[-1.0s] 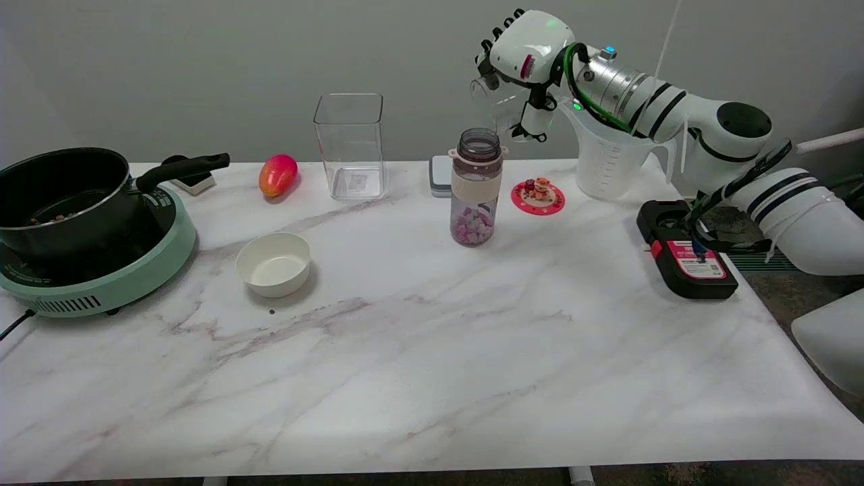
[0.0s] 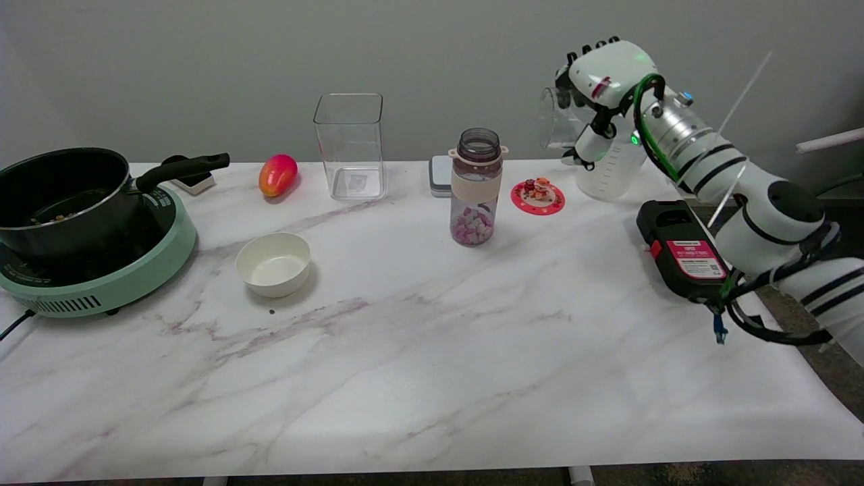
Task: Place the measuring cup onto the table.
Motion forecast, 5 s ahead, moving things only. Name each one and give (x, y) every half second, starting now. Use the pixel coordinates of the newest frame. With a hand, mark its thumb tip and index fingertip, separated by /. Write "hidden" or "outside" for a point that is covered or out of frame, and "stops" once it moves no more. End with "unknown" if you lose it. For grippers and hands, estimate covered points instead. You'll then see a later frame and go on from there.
clear graduated measuring cup: (591, 127) (599, 177) (594, 209) (575, 225) (541, 233) (512, 232) (491, 233) (485, 244) (481, 265) (477, 280) (479, 278)
white five-fingered robot hand: (564, 159)/(563, 105) (563, 211)/(574, 154) (551, 239)/(567, 186) (527, 247)/(543, 200) (498, 250)/(511, 209) (484, 240)/(478, 205) (473, 241)/(457, 204) (464, 266)/(454, 214) (453, 301)/(454, 236) (444, 327)/(454, 253) (443, 321)/(455, 249)

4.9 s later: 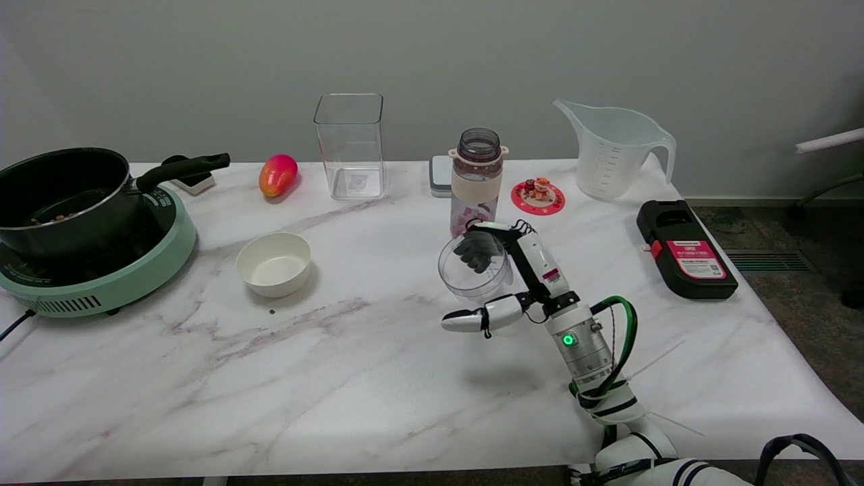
white five-fingered robot hand: (441, 321)/(454, 250) (448, 319)/(460, 248) (449, 320)/(461, 250) (450, 319)/(462, 251) (450, 315)/(461, 251) (450, 308)/(459, 252) (451, 307)/(459, 247) (459, 328)/(468, 223) (472, 343)/(475, 208) (500, 338)/(498, 207) (551, 292)/(559, 198)

